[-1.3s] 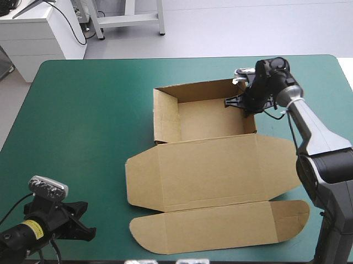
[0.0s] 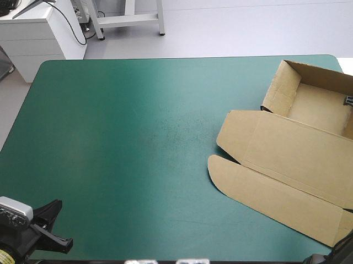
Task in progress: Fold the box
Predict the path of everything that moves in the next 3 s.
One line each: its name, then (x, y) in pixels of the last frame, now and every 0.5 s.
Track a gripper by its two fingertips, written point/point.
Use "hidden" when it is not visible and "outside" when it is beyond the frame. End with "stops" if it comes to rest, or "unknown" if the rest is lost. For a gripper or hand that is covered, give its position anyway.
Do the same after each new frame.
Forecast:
left gripper: (61, 202)/(72, 243) (66, 204)/(77, 242) (66, 201)/(77, 240) (71, 203)/(80, 243) (70, 207)/(76, 254) (67, 213)/(72, 262) (70, 215)/(75, 263)
right gripper: outside outside (330, 72)/(351, 58) (271, 123)/(286, 103) (280, 183)/(295, 146) (283, 232)/(301, 182) (283, 241)/(299, 195)

